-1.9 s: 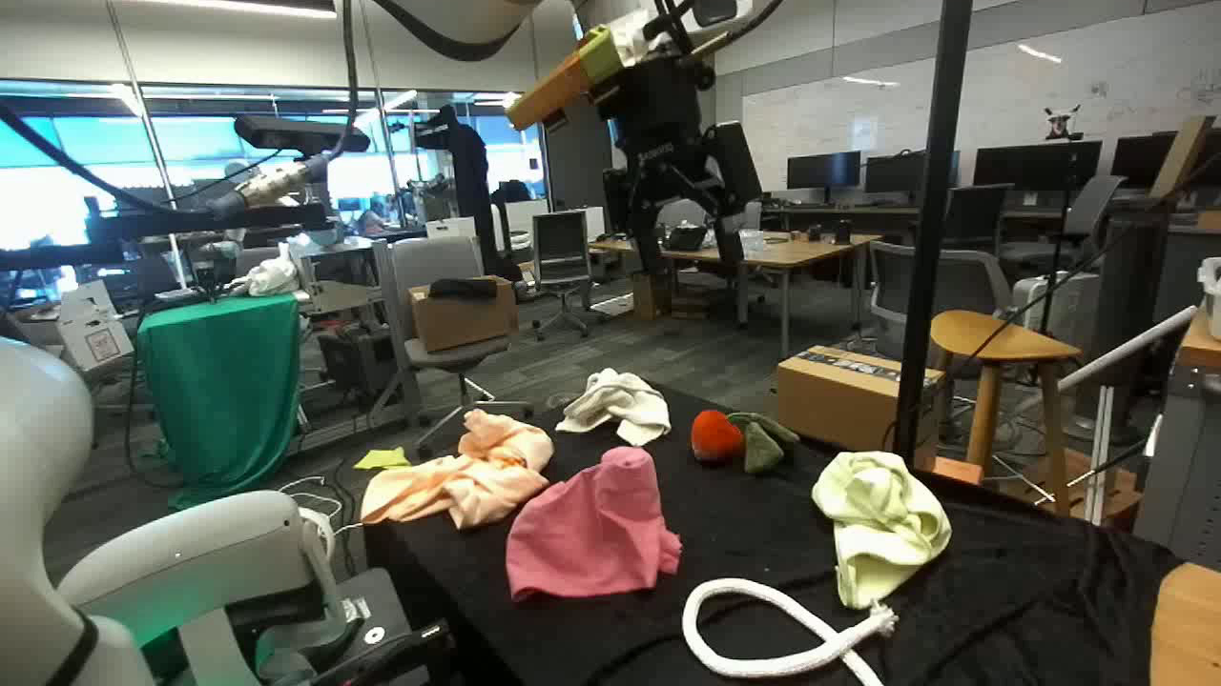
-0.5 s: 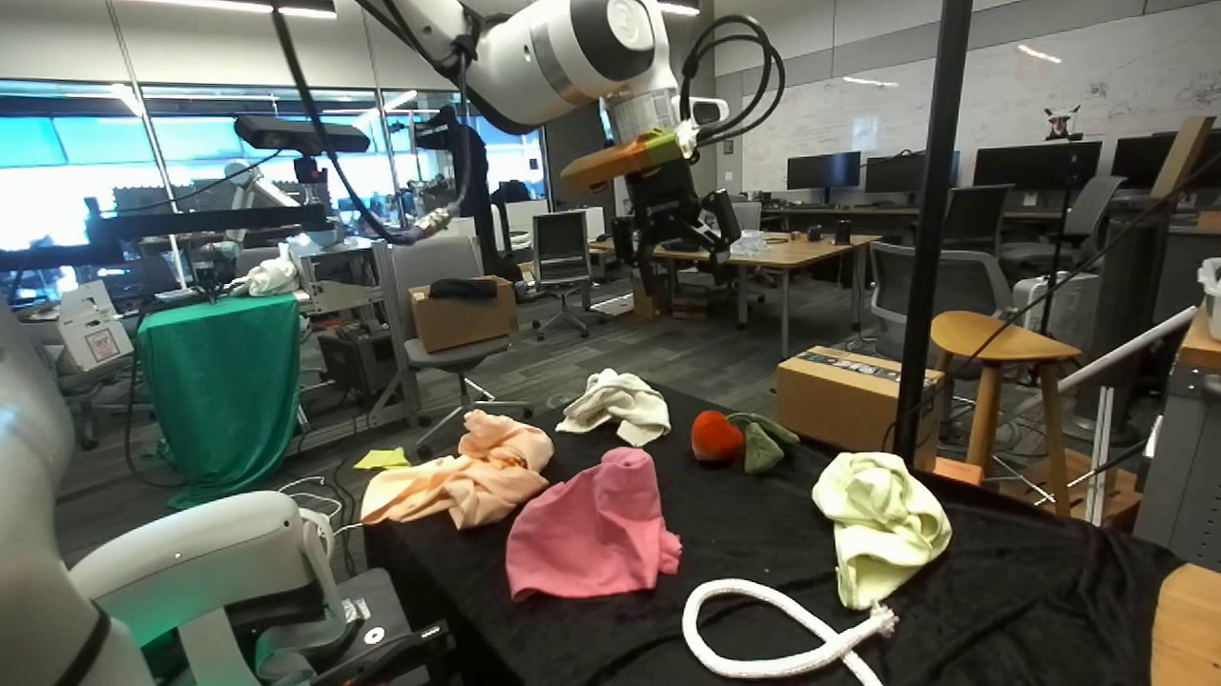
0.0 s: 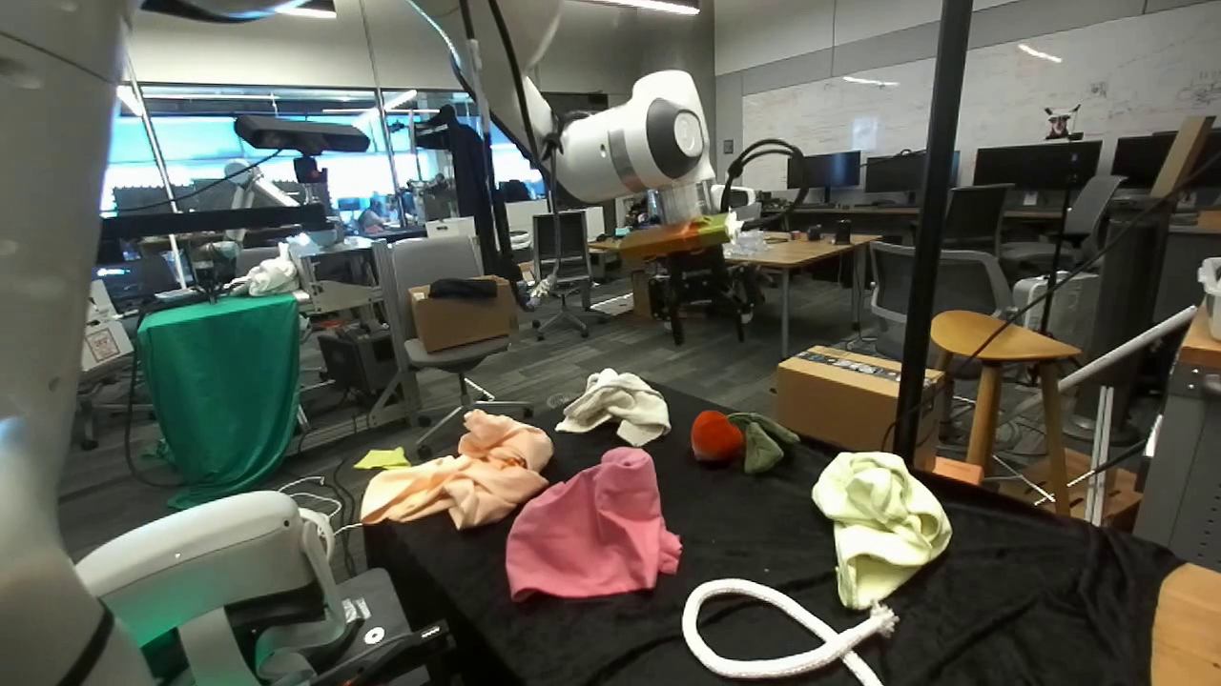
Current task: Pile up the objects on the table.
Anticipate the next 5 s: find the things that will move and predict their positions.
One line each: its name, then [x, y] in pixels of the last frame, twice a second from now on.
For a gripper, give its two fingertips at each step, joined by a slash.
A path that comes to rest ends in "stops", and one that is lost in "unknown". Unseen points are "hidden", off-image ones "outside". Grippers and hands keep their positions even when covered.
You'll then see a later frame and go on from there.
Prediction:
red plush radish with green leaves: [740, 440] [740, 440] [740, 440] [740, 440] [738, 439] [730, 434] [727, 403] [746, 384] [778, 416] [806, 528] [817, 583]
gripper: [744, 338]/[685, 344] [756, 384]/[702, 386] [763, 421]/[712, 419] [758, 433]/[708, 426] [744, 441]/[703, 432] [723, 440]/[708, 436] [712, 404]/[702, 402] [737, 366]/[726, 364] [762, 412]/[750, 409] [782, 534]/[769, 526] [792, 584]/[781, 574]

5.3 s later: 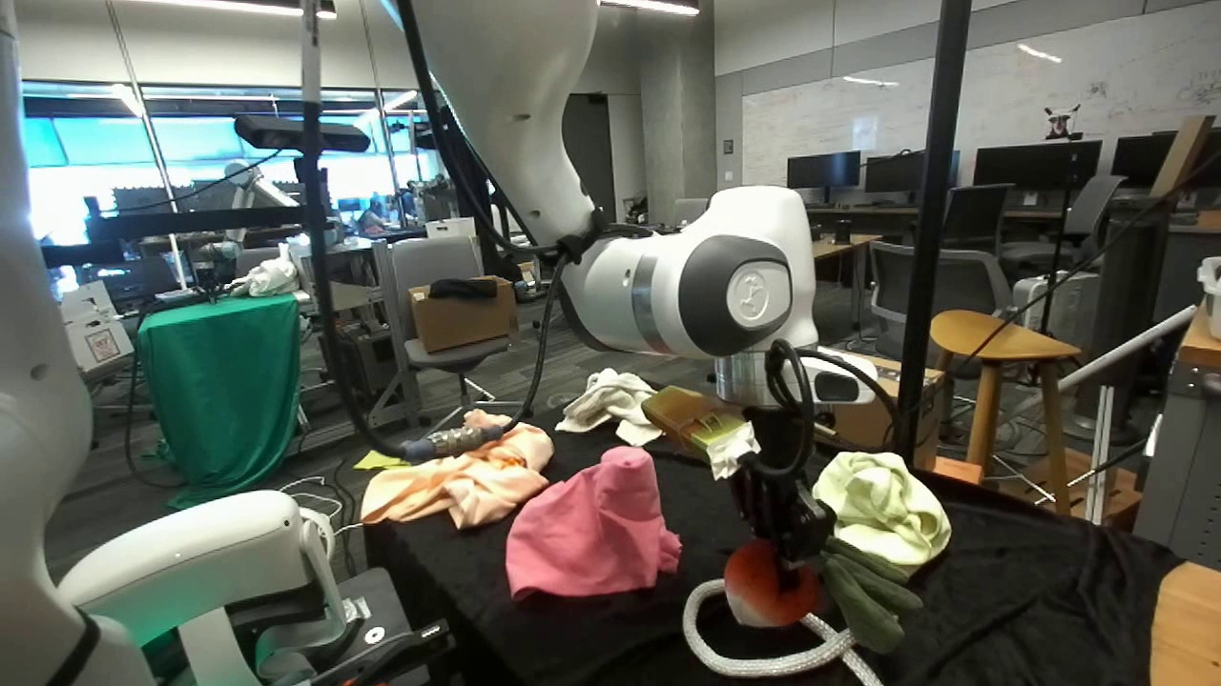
red plush radish with green leaves: [815, 589] [811, 607] [807, 623] stops
gripper: [788, 586]/[773, 573] [800, 581]/[753, 543] [852, 487]/[781, 463] [881, 379]/[799, 376] [887, 417]/[808, 408] [893, 480]/[816, 461] [885, 497]/[810, 476] [900, 503]/[826, 482] [897, 521]/[834, 502] [879, 513]/[857, 507] [870, 491]/[862, 489]

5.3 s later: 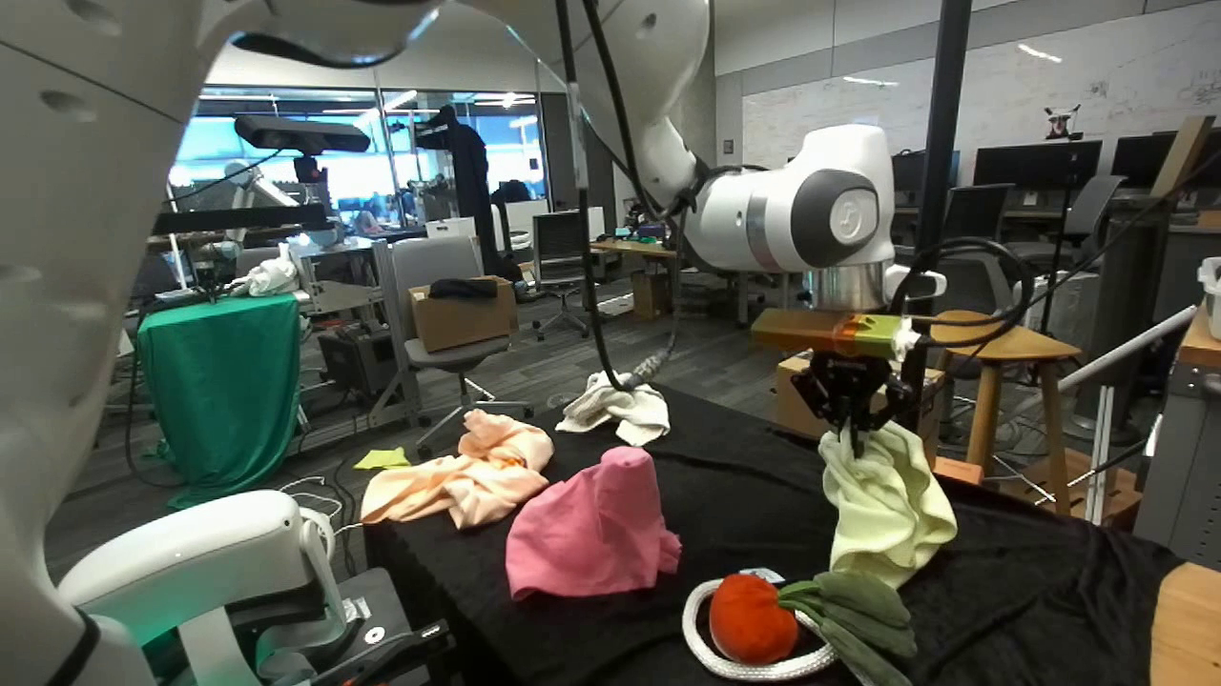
light green cloth: [885, 505] [829, 454] [809, 434] [804, 477] [811, 536] [811, 572] [818, 596] stops
gripper: [857, 456]/[850, 455] [830, 388]/[822, 386] [814, 355]/[805, 354] [797, 398]/[788, 396] [803, 468]/[795, 465] [820, 513]/[803, 504] [857, 487]/[799, 462] [798, 386]/[731, 381] [713, 350]/[654, 355] [679, 351]/[626, 359] [657, 367]/[608, 373]

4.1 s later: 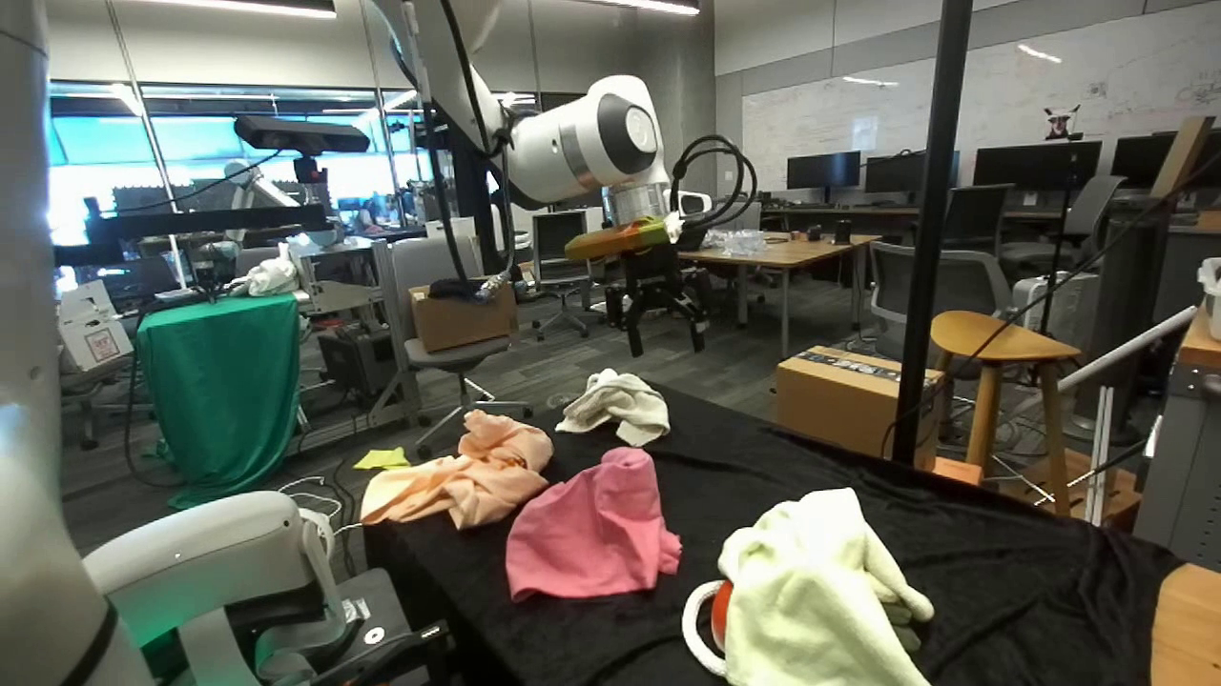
white towel: [616, 406] [616, 406] [616, 406] [616, 406] [616, 406] [616, 406] [616, 406] [616, 408] [618, 406] [628, 400] [666, 394]
gripper: [701, 349]/[643, 355] [672, 355]/[620, 362] [650, 370]/[602, 376] [630, 375]/[584, 377] [618, 382]/[575, 376] [623, 394]/[581, 387] [626, 396]/[589, 390] [615, 400]/[603, 398] [618, 398]/[615, 398] [659, 372]/[656, 373] [706, 337]/[703, 338]

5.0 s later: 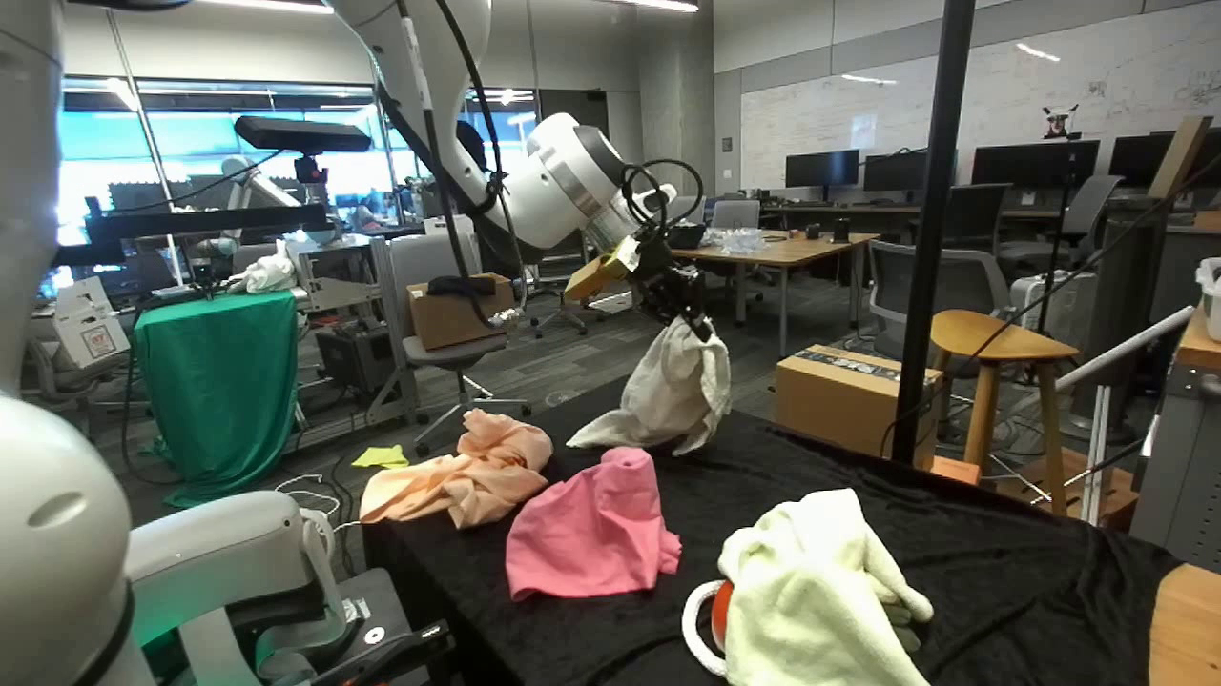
white towel: [666, 394] [752, 396] [838, 398] [898, 413] [920, 528] [926, 594] stops
gripper: [706, 337]/[703, 338] [779, 295]/[776, 296] [863, 277]/[860, 278] [924, 278]/[920, 279] [945, 306]/[921, 311] [906, 302]/[846, 316] [769, 329]/[711, 336] [692, 397]/[632, 392] [682, 436]/[612, 433] [674, 453]/[606, 459] [677, 471]/[614, 482]

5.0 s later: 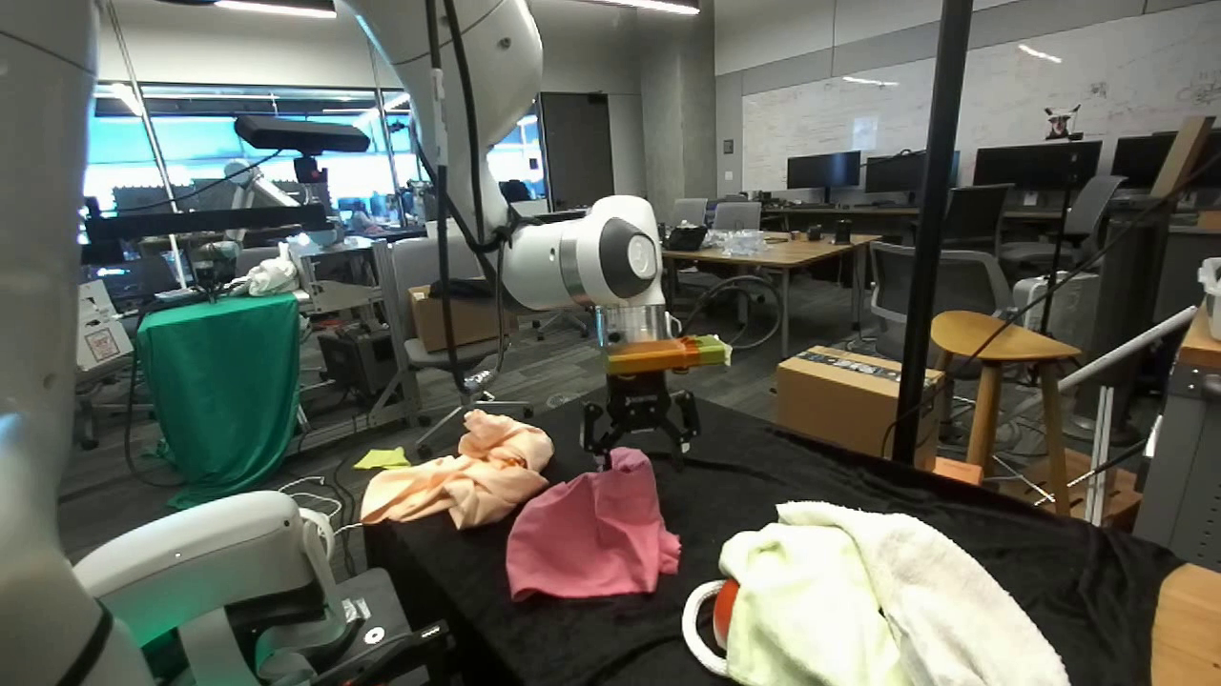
white towel: [929, 598] [929, 598] [929, 598] [929, 598] [930, 598] [931, 597] [940, 593] [951, 600] [956, 615] [956, 622] [956, 629]
pink cloth: [595, 532] [600, 531] [605, 530] [613, 523] [646, 511] [686, 496] [761, 470] [856, 460] [888, 492] [896, 525] [904, 558]
gripper: [677, 471]/[614, 482] [683, 496]/[620, 506] [698, 505]/[652, 514] [693, 502]/[684, 503] [705, 475]/[703, 476] [741, 430]/[739, 431] [808, 392]/[805, 392] [918, 391]/[916, 391] [962, 419]/[950, 415] [955, 403]/[916, 393] [878, 357]/[823, 352]

